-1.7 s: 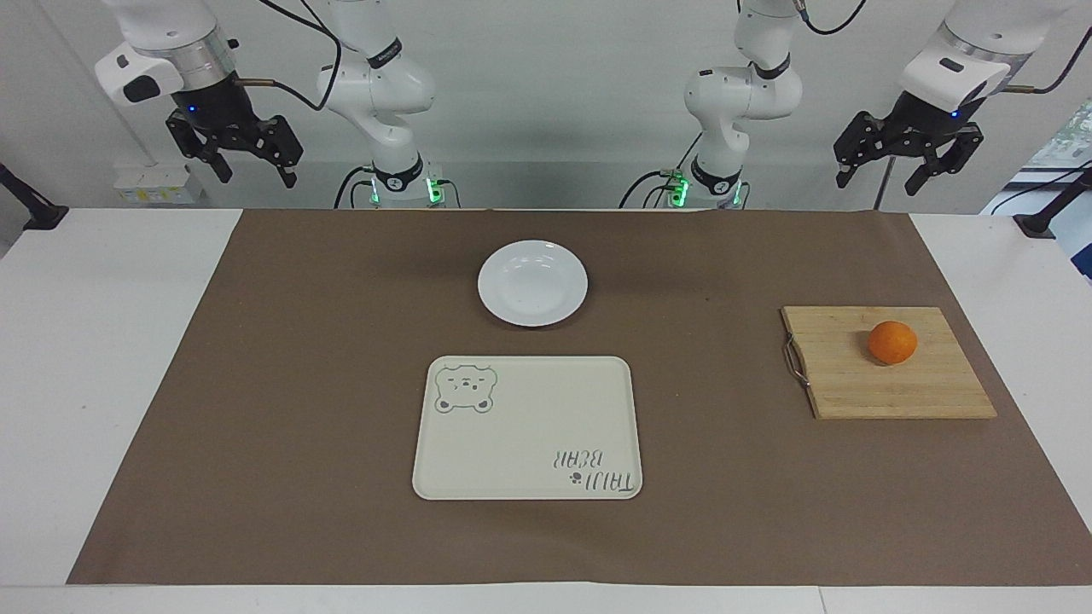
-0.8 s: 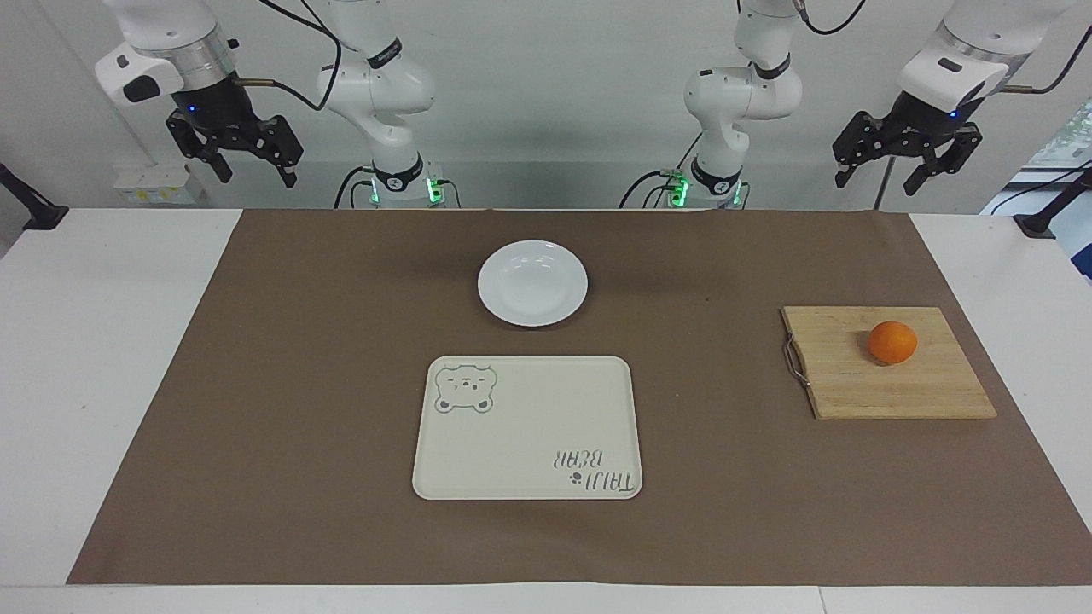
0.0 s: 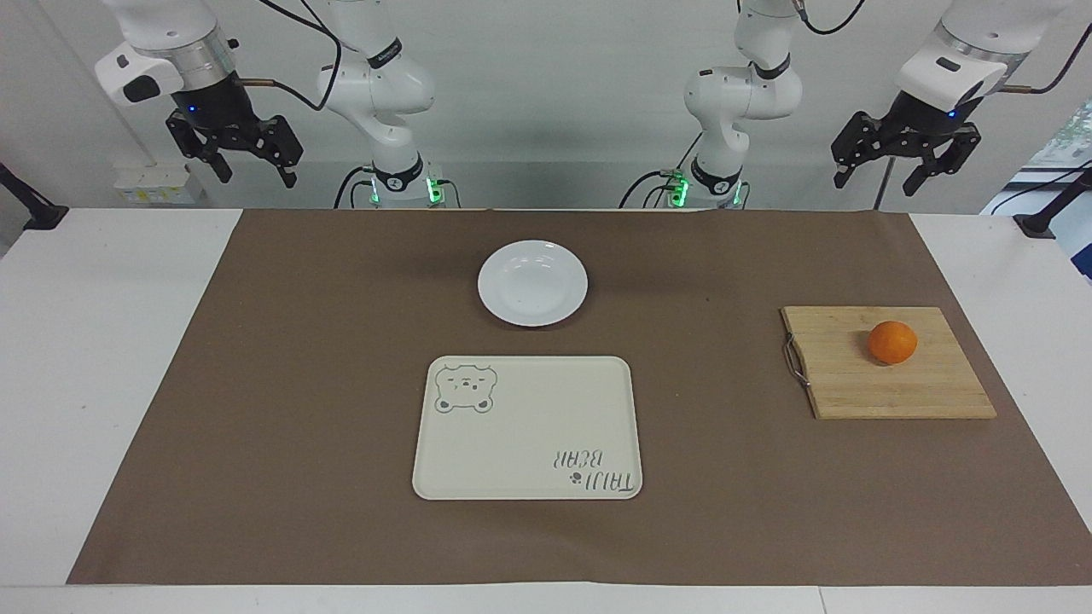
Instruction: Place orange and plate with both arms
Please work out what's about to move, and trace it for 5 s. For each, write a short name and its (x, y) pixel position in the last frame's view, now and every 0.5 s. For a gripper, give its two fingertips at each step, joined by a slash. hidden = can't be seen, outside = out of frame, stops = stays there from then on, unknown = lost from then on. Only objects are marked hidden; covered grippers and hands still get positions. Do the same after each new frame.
orange: (892, 343) (892, 343) (892, 343) (892, 343) (896, 342) (881, 338) (783, 331) (645, 299) (558, 280) (532, 281) (531, 280)
robot's left gripper: (843, 184)/(908, 190) (905, 222)/(971, 224) (942, 325)/(1005, 329) (898, 350)/(949, 357) (876, 345)/(923, 351) (879, 340)/(920, 346) (766, 332)/(807, 345) (616, 300)/(655, 310) (530, 277)/(566, 288) (512, 280)/(546, 290) (532, 270)/(576, 280)

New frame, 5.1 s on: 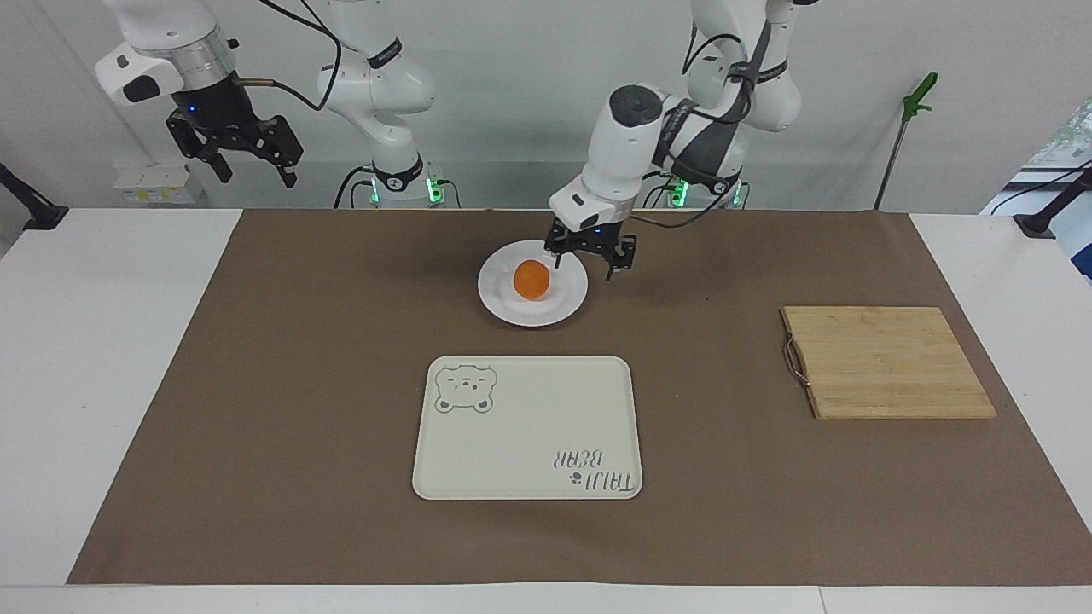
robot's left gripper: (558, 268)/(605, 279) (699, 252)/(756, 266) (844, 214)/(913, 224) (898, 197)/(969, 207) (890, 189)/(960, 201) stops
robot's right gripper: (229, 177)/(289, 182) (229, 177)/(289, 182) (229, 177)/(289, 182) (229, 177)/(289, 182) (229, 177)/(289, 182) (229, 177)/(289, 182) (251, 179)/(311, 181) (325, 223)/(375, 215) (399, 288)/(439, 276) (452, 302)/(486, 289) (473, 301)/(502, 288)

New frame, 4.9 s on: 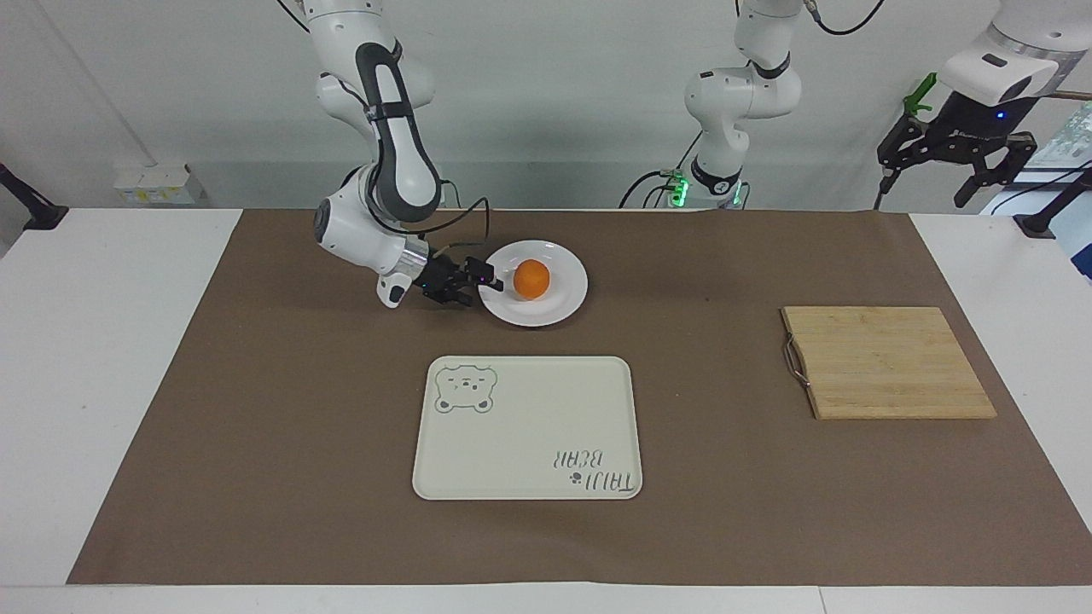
orange: (531, 280) (531, 280) (531, 280) (535, 280) (538, 280) (540, 280) (542, 283) (561, 283) (555, 288) (552, 322) (536, 392)
white plate: (532, 283) (532, 283) (532, 283) (535, 283) (538, 283) (540, 284) (541, 286) (539, 287) (530, 287) (525, 315) (521, 374)
robot's right gripper: (472, 302)/(500, 288) (474, 297)/(502, 285) (480, 287)/(507, 275) (489, 279)/(503, 273) (496, 275)/(498, 274) (496, 280)/(497, 279) (497, 284)/(498, 283) (495, 283)/(496, 282) (479, 279)/(480, 278) (475, 303)/(476, 302) (468, 368)/(469, 367)

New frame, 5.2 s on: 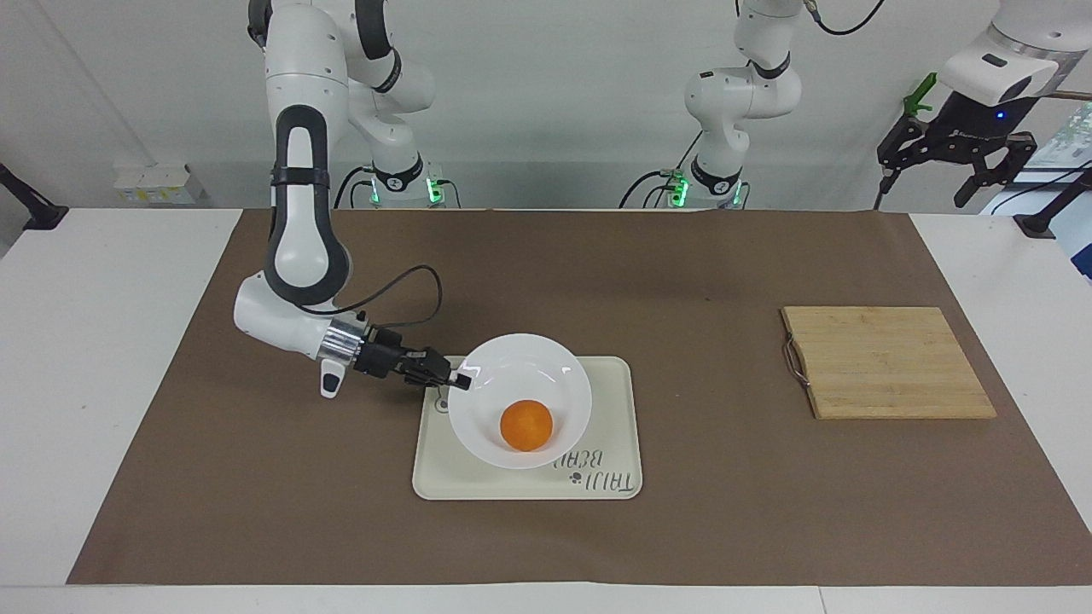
white plate: (519, 401) (528, 415) stops
robot's right gripper: (468, 386)/(469, 385) (478, 400)/(479, 399) (480, 402)/(481, 401) (480, 404)/(481, 404) (479, 408)/(488, 403) (442, 411)/(472, 396) (411, 403)/(450, 387) (367, 371)/(417, 364) (336, 321)/(390, 321) (285, 261)/(340, 264) (245, 205)/(302, 211)

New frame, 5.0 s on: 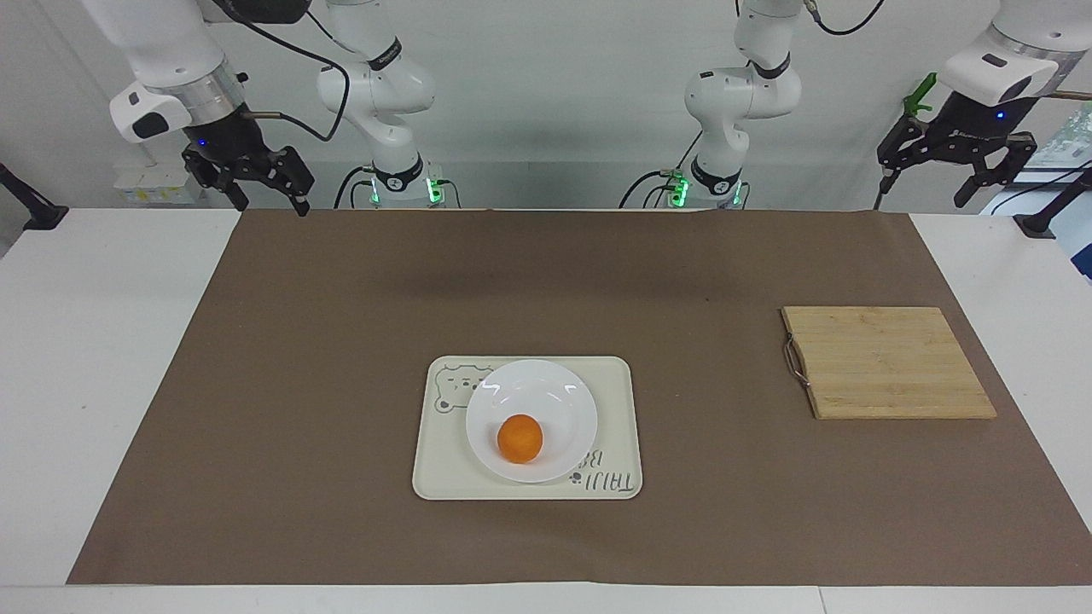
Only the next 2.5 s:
robot's right gripper: (246, 207)/(303, 212) (228, 172)/(287, 179) (235, 185)/(295, 191) stops

